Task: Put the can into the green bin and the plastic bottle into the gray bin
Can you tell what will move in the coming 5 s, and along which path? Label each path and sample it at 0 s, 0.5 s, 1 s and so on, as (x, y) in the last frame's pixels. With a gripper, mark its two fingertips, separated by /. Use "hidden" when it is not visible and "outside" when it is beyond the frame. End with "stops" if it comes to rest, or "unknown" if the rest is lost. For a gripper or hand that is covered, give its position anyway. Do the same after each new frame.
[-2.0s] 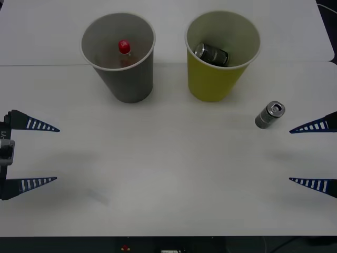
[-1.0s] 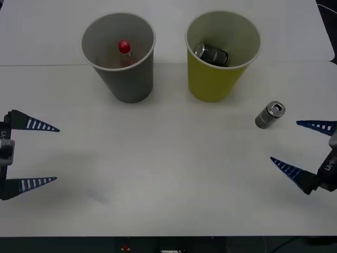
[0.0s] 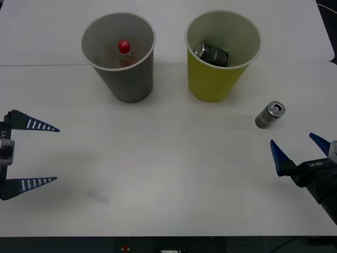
black and silver Pepsi can: (270, 115) (270, 115) (270, 115) (270, 115) (271, 114) (271, 114) (272, 113) (274, 107) (278, 103) (291, 92) (315, 88)
robot's right gripper: (274, 142)/(310, 135) (268, 139)/(301, 135) (263, 131)/(295, 128) (258, 119)/(289, 118) (255, 113)/(286, 112) (254, 108)/(284, 107) (263, 106)/(274, 106) (269, 104)/(272, 104) (272, 101)/(274, 101) (281, 89)/(283, 88) (303, 86)/(306, 85)

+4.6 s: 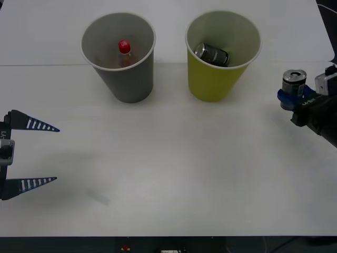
black and silver Pepsi can: (293, 90) (320, 87) (326, 81) (321, 51) (290, 27) (259, 22) (245, 23) (233, 24) (230, 54) (230, 64) (230, 64)
robot's right gripper: (283, 87)/(286, 86) (308, 87)/(310, 85) (313, 81)/(316, 80) (310, 54)/(313, 52) (280, 31)/(283, 29) (251, 24)/(253, 22) (229, 27)/(231, 26) (223, 29)/(230, 23) (219, 34)/(245, 12) (239, 26)/(263, 1) (268, 46)/(289, 15)

